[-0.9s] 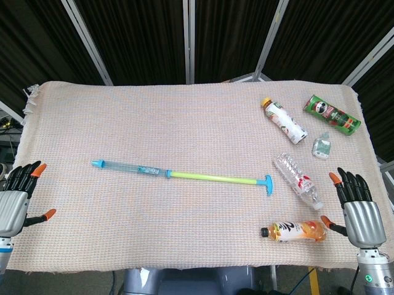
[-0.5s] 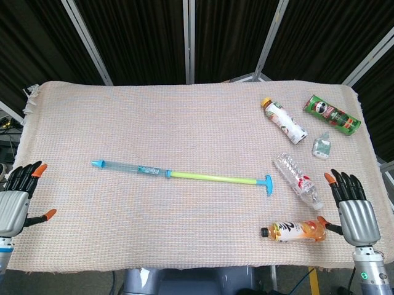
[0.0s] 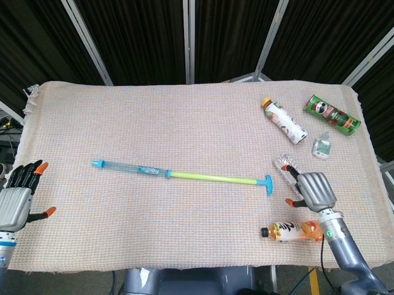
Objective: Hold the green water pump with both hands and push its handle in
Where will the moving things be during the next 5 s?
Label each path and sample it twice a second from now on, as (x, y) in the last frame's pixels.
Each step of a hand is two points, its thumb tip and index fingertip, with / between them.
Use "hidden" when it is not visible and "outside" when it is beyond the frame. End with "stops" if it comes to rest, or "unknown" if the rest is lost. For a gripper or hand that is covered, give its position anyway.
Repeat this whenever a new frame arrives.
left robot hand: (55, 208)/(47, 163) (56, 207)/(50, 162) (58, 206)/(52, 163) (59, 206)/(53, 163) (62, 205)/(58, 162) (93, 181)/(98, 153) (109, 176)/(113, 158) (111, 173)/(114, 160) (113, 171)/(115, 160) (118, 169)/(121, 159) (133, 169)/(135, 158)
right robot hand: (286, 200)/(282, 168) (261, 189)/(258, 174) (255, 187)/(253, 176) (256, 186)/(255, 177) (257, 185)/(254, 178) (257, 185)/(254, 176) (258, 183)/(256, 175) (257, 183)/(255, 175) (256, 182)/(254, 174) (250, 181)/(249, 173) (237, 178)/(236, 171)

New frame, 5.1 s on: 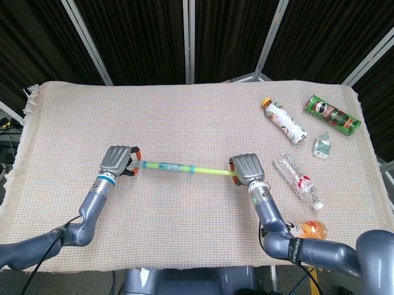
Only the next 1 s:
left robot hand: (137, 170)/(139, 159) (149, 171)/(151, 160) (147, 172)/(150, 159)
right robot hand: (234, 178)/(233, 170) (223, 176)/(222, 168) (225, 181)/(218, 157)

